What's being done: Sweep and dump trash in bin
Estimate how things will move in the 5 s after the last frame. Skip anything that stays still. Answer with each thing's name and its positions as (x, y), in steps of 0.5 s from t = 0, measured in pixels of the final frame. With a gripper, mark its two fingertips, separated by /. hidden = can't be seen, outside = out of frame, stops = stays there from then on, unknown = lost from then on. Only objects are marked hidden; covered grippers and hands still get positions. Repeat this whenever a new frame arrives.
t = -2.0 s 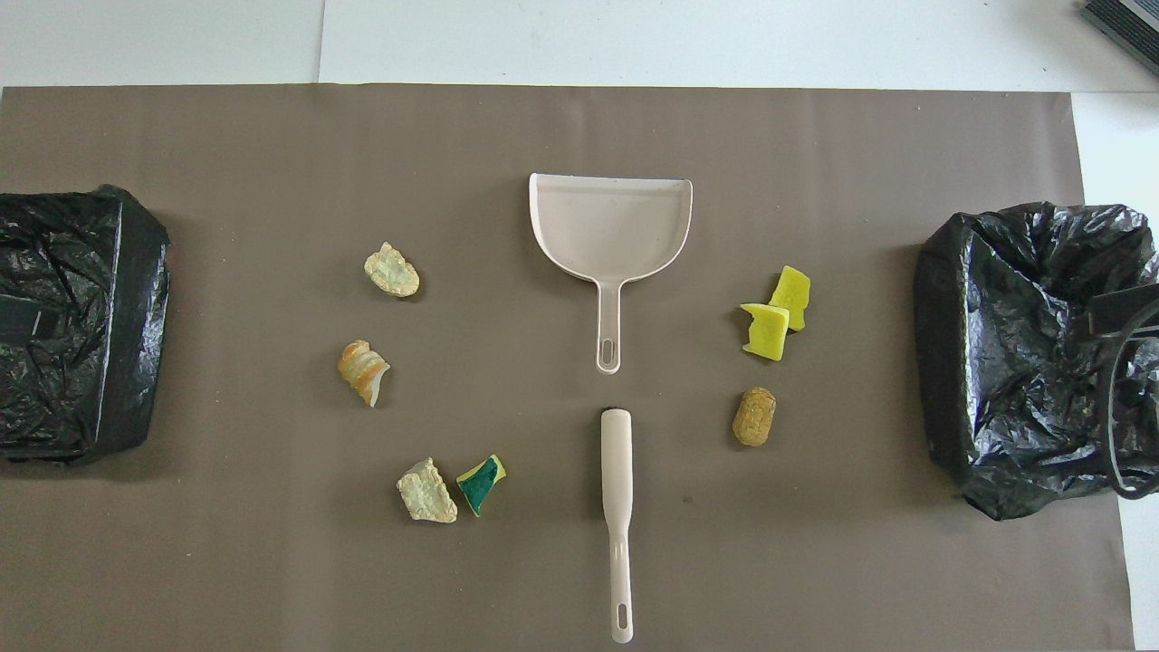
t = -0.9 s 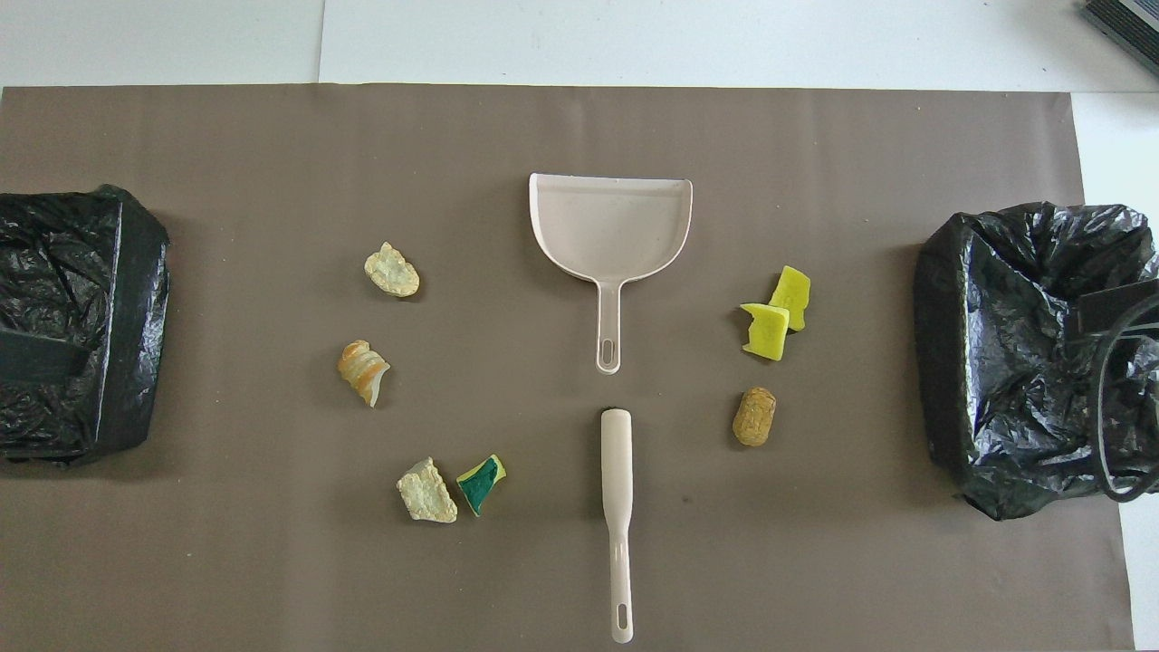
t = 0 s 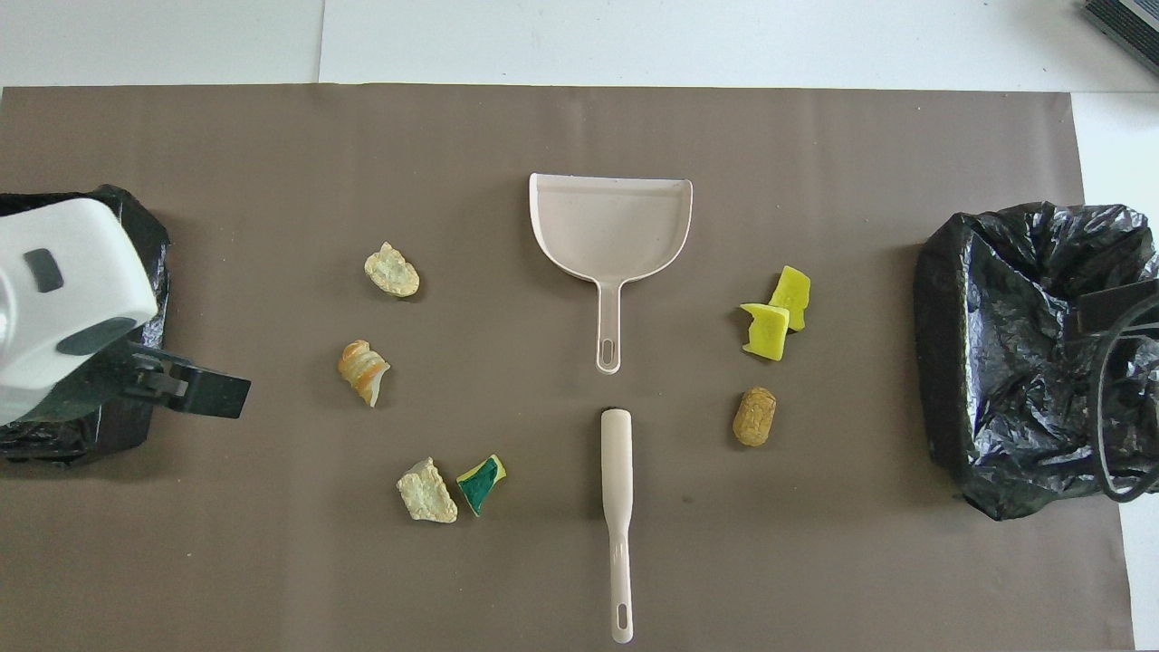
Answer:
beige hand brush: (618, 522) (618, 522) (618, 522) (618, 522) (618, 522) (617, 522) (606, 525) (594, 527) (553, 493) (430, 422) (341, 350)
robot's left gripper: (275, 407)/(169, 377) (360, 435)/(262, 405) (533, 495)/(448, 471) (645, 539)/(571, 524) (648, 569)/(578, 556) (644, 568)/(581, 561) (630, 567)/(597, 564) (602, 572)/(584, 571) (564, 539)/(545, 539) (439, 471)/(417, 471) (323, 386)/(303, 381)
robot's right gripper: outside/(1074, 327) outside/(1074, 327) outside/(1074, 327) outside/(1074, 327) outside/(1074, 327) outside/(1074, 327) outside/(1074, 327) outside/(1074, 327) outside/(1052, 320) (938, 291)/(848, 285) (783, 291)/(706, 275)

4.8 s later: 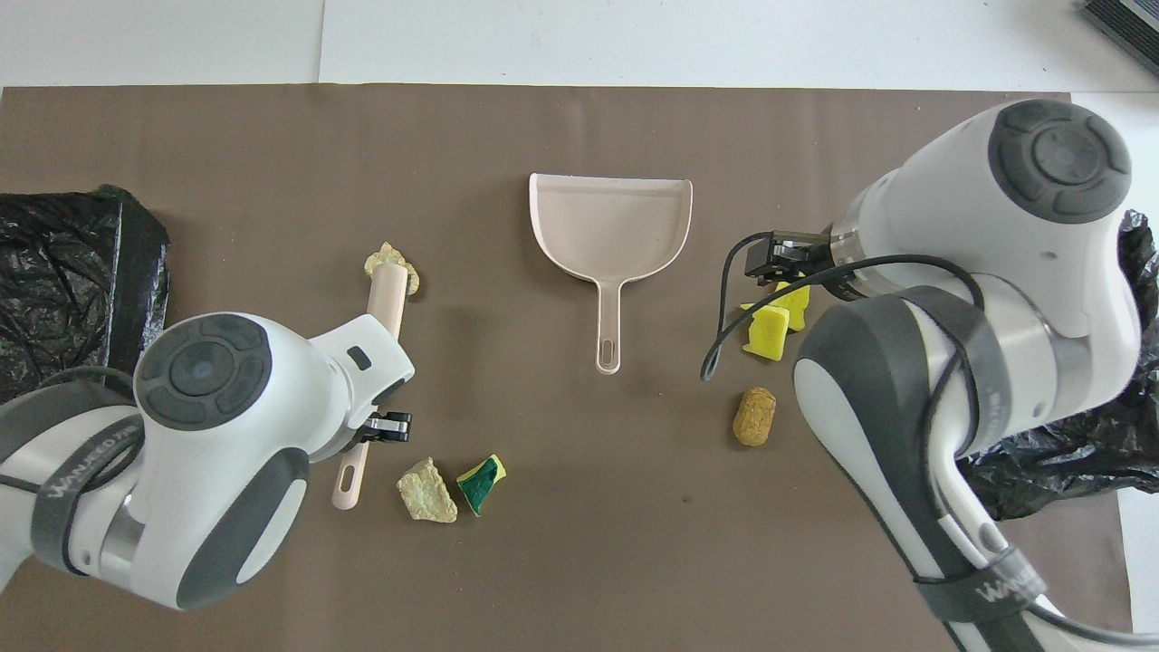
beige dustpan: (610, 244) (610, 244) (610, 244) (610, 244) (610, 243) (603, 232) (599, 232) (611, 344) (608, 384) (590, 431) (590, 435)
beige hand brush: (369, 382) (305, 309) (289, 258) (306, 263) (316, 288) (328, 329) (344, 361) (296, 374) (275, 380) (237, 419) (311, 469)
pale oval bread piece: (391, 272) (391, 272) (391, 272) (391, 272) (402, 297) (419, 347) (430, 391) stops
orange striped croissant piece: hidden (364, 371) (364, 371) (364, 371) (364, 371) (367, 384) (371, 402) stops
robot's left gripper: (373, 430)/(351, 428) (279, 342)/(260, 334) (264, 292)/(248, 281) (272, 303)/(259, 290) (285, 320)/(276, 305) (293, 372)/(289, 355) (287, 379)/(280, 361) (272, 413)/(254, 403) (239, 436)/(219, 429) (269, 500)/(247, 500) (412, 511)/(392, 512)
robot's right gripper: (842, 290)/(761, 276) (706, 318)/(633, 302) (651, 332)/(584, 320) (646, 334)/(580, 325) (630, 329)/(606, 329) (650, 304)/(629, 313) (717, 326)/(703, 347) (742, 367)/(737, 392) (698, 403)/(698, 428) (692, 419)/(693, 444) (695, 417)/(695, 441)

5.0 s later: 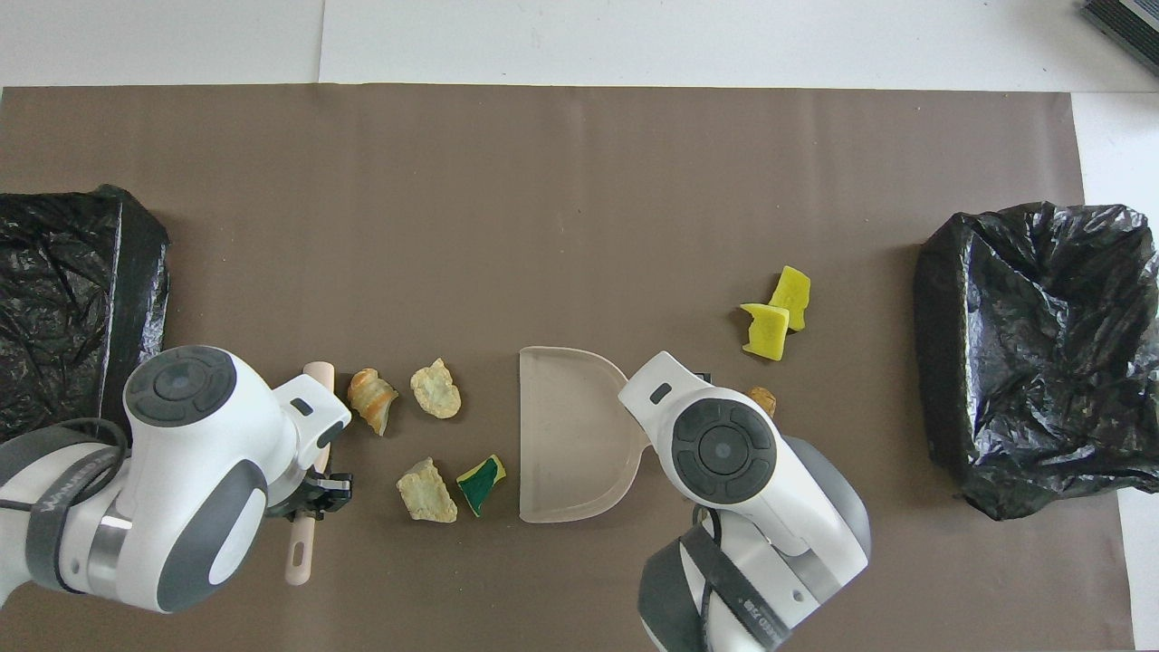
beige dustpan: (590, 435) (595, 427) (599, 423) (599, 422) (595, 423) (592, 424) (592, 424) (592, 424) (592, 424) (592, 424) (686, 344)
beige hand brush: (310, 469) (449, 474) (513, 473) (476, 470) (439, 522) (425, 562) (492, 519) (534, 491) (525, 480) (480, 447) (490, 469)
pale oval bread piece: (435, 389) (524, 389) (577, 391) (583, 390) (579, 389) (576, 389) (585, 381) (597, 374) (601, 373) (601, 373) (696, 295)
orange striped croissant piece: (373, 400) (490, 408) (546, 411) (551, 411) (546, 413) (543, 415) (557, 407) (574, 403) (583, 408) (587, 411) (678, 335)
pale angular bread chunk: (426, 493) hidden hidden hidden hidden (460, 494) (518, 466) (564, 448) (573, 448) (574, 450) (656, 375)
green and yellow sponge piece: (480, 484) (496, 487) hidden (531, 487) (528, 488) (525, 489) (566, 480) (599, 470) (610, 464) (614, 462) (700, 395)
robot's left gripper: (411, 511)/(391, 512) (498, 523)/(479, 521) (535, 506)/(515, 504) (430, 528)/(408, 532) (403, 590)/(383, 600) (476, 589)/(458, 601) (540, 539)/(525, 551) (566, 527)/(548, 532) (520, 511)/(501, 513) (473, 474)/(453, 476) (502, 508)/(483, 511)
robot's right gripper: (695, 417)/(695, 441) (702, 412)/(702, 436) (704, 410)/(703, 434) (698, 404)/(699, 428) (697, 404)/(698, 427) (697, 403)/(698, 427) (697, 403)/(698, 427) (697, 403)/(698, 427) (697, 403)/(698, 427) (701, 400)/(703, 424) (821, 328)/(819, 354)

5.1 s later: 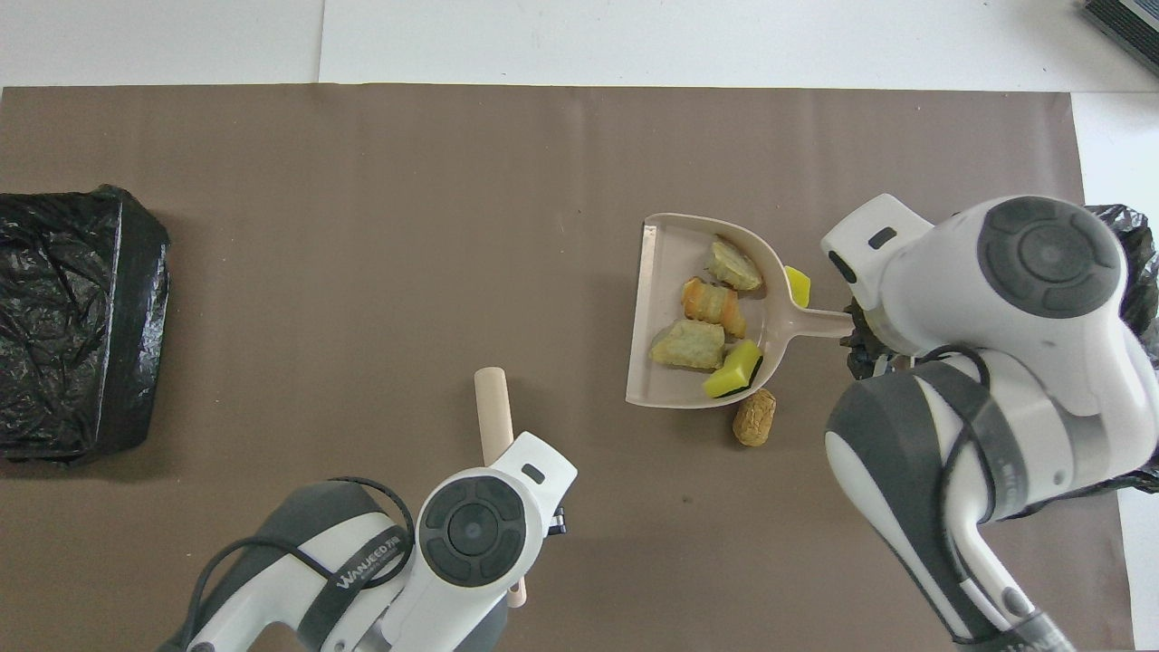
beige dustpan: (723, 313) (855, 260) (1001, 284) (1077, 308) (1099, 341) (1139, 362) (1143, 362) (1054, 289) (952, 241) (784, 226) (634, 247)
beige hand brush: (502, 484) (552, 542) (568, 572) (575, 584) stops
pale oval bread piece: (733, 264) (864, 213) (1007, 234) (1074, 256) (1075, 286) (1017, 319) (1001, 326) hidden (1001, 326) stops
orange striped croissant piece: (713, 306) (842, 254) (986, 277) (1056, 300) (1066, 331) (1044, 368) stops
pale angular bread chunk: (688, 346) (813, 294) (958, 318) (1029, 342) (1038, 372) (1005, 374) stops
green and yellow sponge piece: (733, 369) (857, 323) (1003, 348) (1077, 372) (1096, 400) (1064, 421) (1054, 426) stops
robot's left gripper: (523, 532)/(504, 535) (581, 620)/(561, 622) (590, 640)/(571, 641) (588, 637)/(569, 639) (595, 601)/(536, 603) (532, 462)/(454, 452) (357, 304)/(261, 287) (235, 289)/(125, 272) (166, 296)/(54, 280) (113, 290)/outside (100, 295)/outside
robot's right gripper: (870, 305)/(866, 332) (1080, 273)/(1074, 301) outside outside outside outside outside outside/(1137, 350) (939, 326)/(914, 342) (735, 330)/(709, 335) (579, 359)/(556, 357)

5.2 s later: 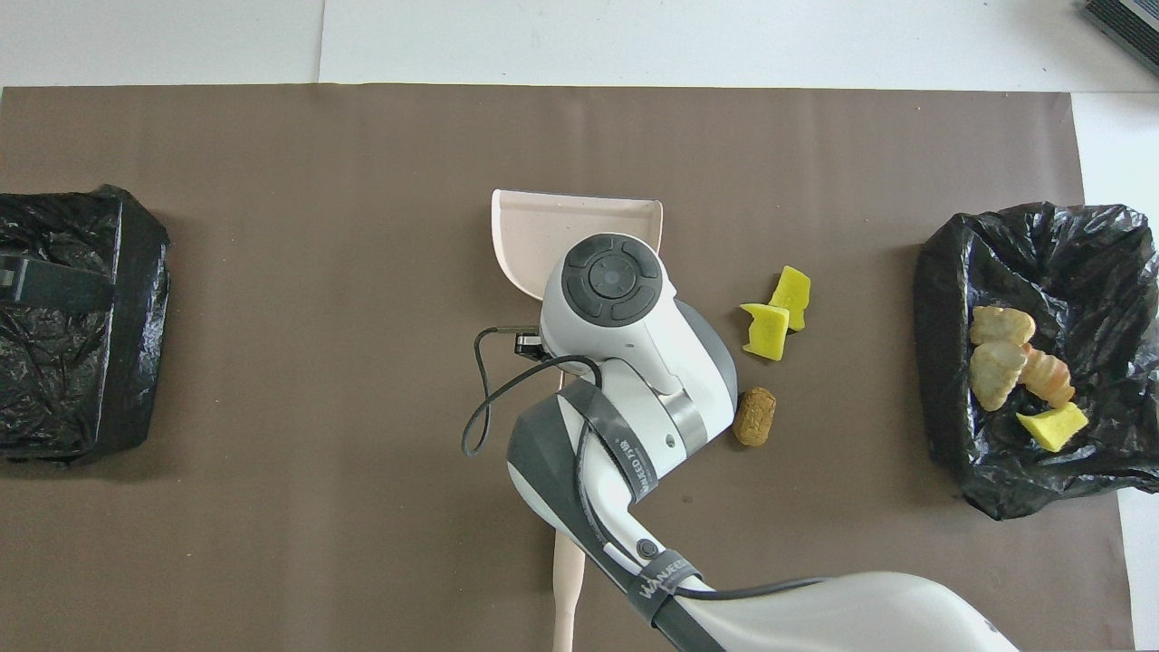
beige dustpan: (574, 261) (568, 269) (567, 270) (567, 270) (567, 270) (567, 270) (567, 270) (571, 263) (574, 254) (559, 276) (563, 316)
beige hand brush: (567, 583) (567, 583) (567, 583) (567, 583) (567, 583) (567, 583) (567, 583) (582, 579) (608, 572) (784, 501) (851, 418)
robot's left gripper: (101, 301)/outside (113, 301)/outside (188, 273)/(78, 246) (418, 268)/(330, 236) (566, 305)/(494, 283) (582, 337)/(517, 320) (583, 349)/(536, 338) (567, 344)/(544, 339) (515, 331)/(494, 319) (480, 339)/(467, 319) (476, 355)/(468, 332)
robot's right gripper: (571, 357)/(548, 355) (610, 367)/(542, 362) (644, 439)/(565, 435) (631, 587)/(554, 584) (613, 640)/(541, 635) (609, 650)/(538, 645) (593, 647)/(554, 645) (588, 648)/(568, 648) (691, 606)/(668, 608) (865, 527)/(843, 530) (921, 433)/(900, 438)

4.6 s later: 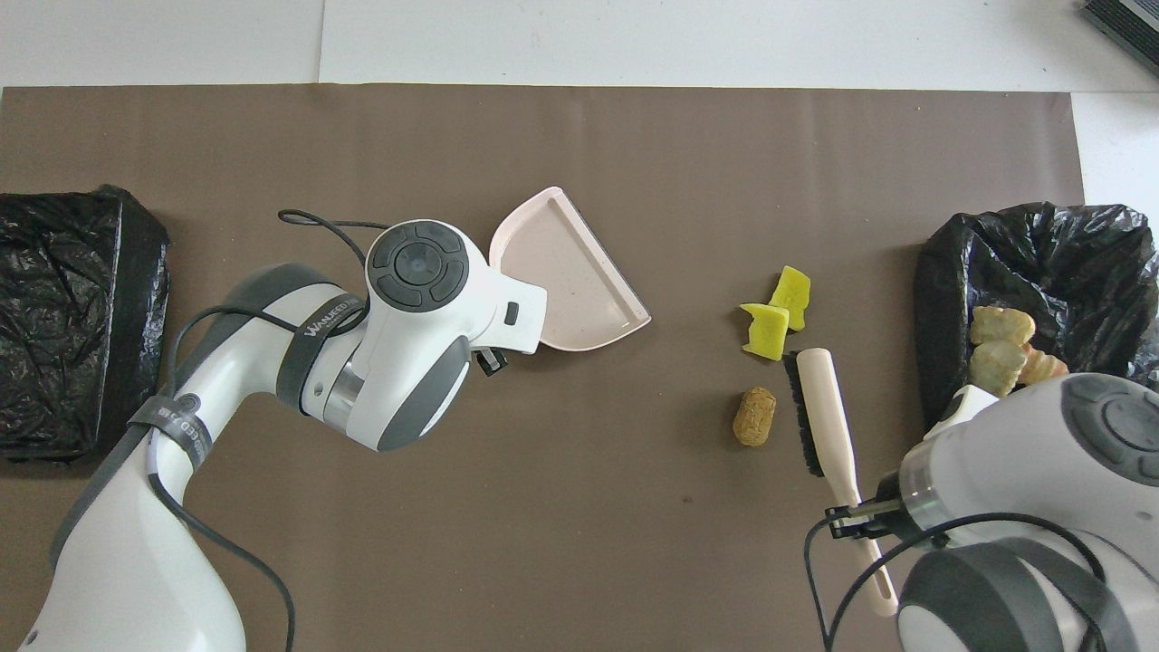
beige dustpan: (554, 284) (566, 328) (573, 362) (569, 367) (567, 365) (567, 364) (565, 367) (564, 377) (565, 388) (561, 385) (547, 372)
beige hand brush: (846, 476) (853, 397) (831, 350) (729, 394) (689, 391) (775, 421) (838, 476) (800, 487) (720, 471) (620, 456) (642, 460)
notched yellow sponge piece: (766, 330) (766, 330) (750, 344) (679, 396) (622, 410) (605, 413) (601, 415) (600, 425) (595, 433) (567, 417) (558, 407)
yellow sponge piece: (790, 297) (790, 297) (766, 310) (673, 357) (617, 364) (601, 364) (598, 367) (597, 377) (590, 385) (544, 372) (534, 363)
brown nugget: (753, 417) (753, 417) (753, 417) hidden hidden (753, 417) (753, 417) (735, 412) (688, 399) (580, 366) (581, 354)
robot's left gripper: (474, 344)/(464, 322) (479, 363)/(472, 341) (486, 398)/(480, 375) (482, 404)/(476, 381) (481, 402)/(475, 379) (480, 401)/(474, 379) (479, 401)/(473, 378) (476, 414)/(473, 391) (477, 417)/(473, 393) (476, 416)/(472, 392) (464, 407)/(459, 384)
robot's right gripper: (905, 508)/(884, 511) (906, 389)/(885, 394) (863, 380)/(845, 386) (753, 427)/(736, 434) (679, 443)/(662, 447) (841, 446)/(819, 449) (862, 548)/(841, 549) (822, 540)/(802, 539) (730, 516)/(712, 516) (613, 498)/(595, 497) (663, 511)/(643, 513)

